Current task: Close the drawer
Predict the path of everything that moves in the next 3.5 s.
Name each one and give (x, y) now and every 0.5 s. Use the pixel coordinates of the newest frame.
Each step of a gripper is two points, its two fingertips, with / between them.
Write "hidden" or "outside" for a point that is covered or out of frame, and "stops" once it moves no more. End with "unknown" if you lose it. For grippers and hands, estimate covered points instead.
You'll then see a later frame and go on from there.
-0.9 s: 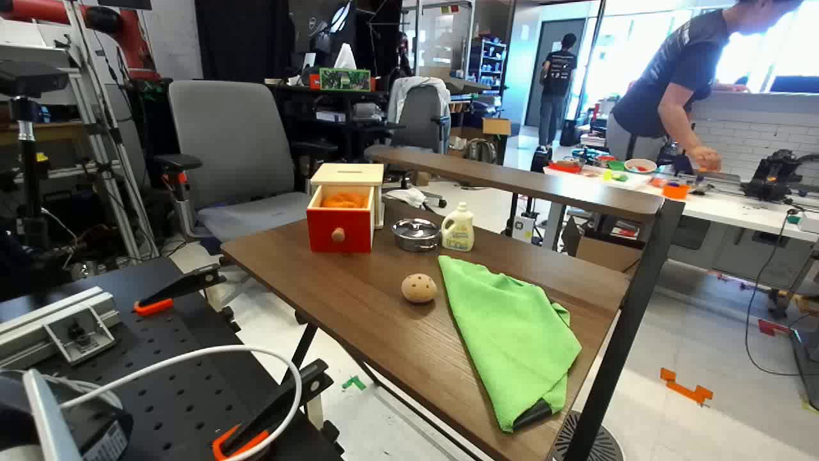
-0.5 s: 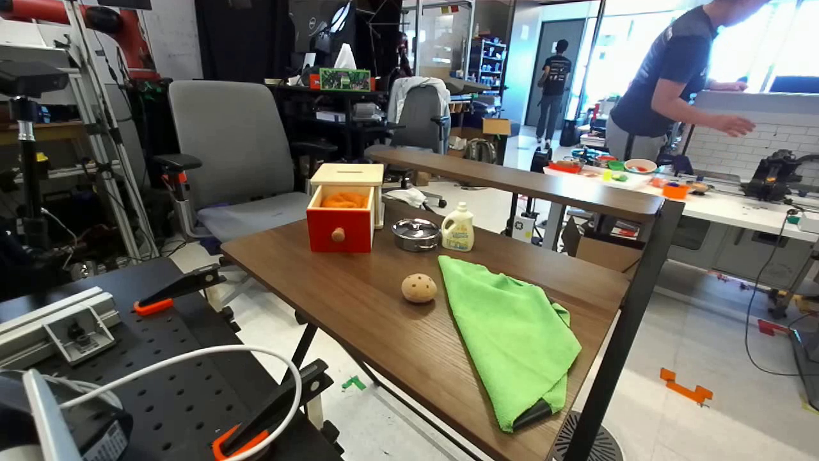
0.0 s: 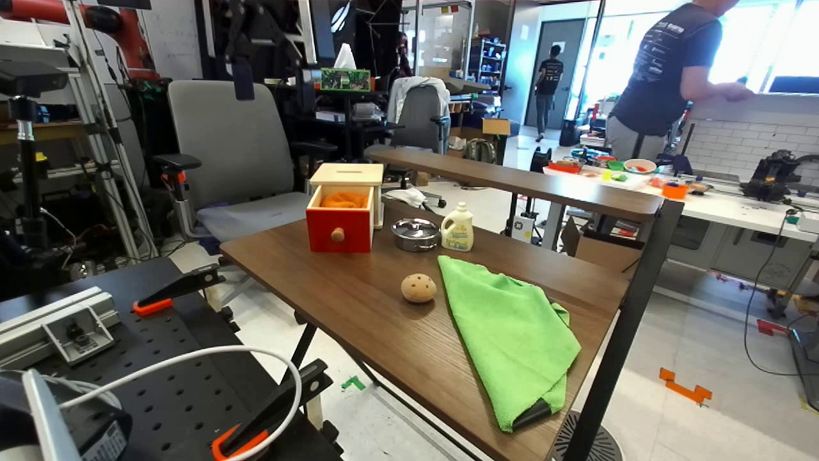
red wooden drawer: (340, 219) (340, 219) (340, 219) (340, 219) (342, 214) (346, 206) stops
gripper: (305, 106)/(249, 99) (348, 209)/(287, 204) (362, 263)/(305, 263) (365, 260)/(316, 258) (363, 250)/(319, 246) (371, 233)/(330, 228) (369, 226)/(330, 221) (368, 226)/(329, 221)

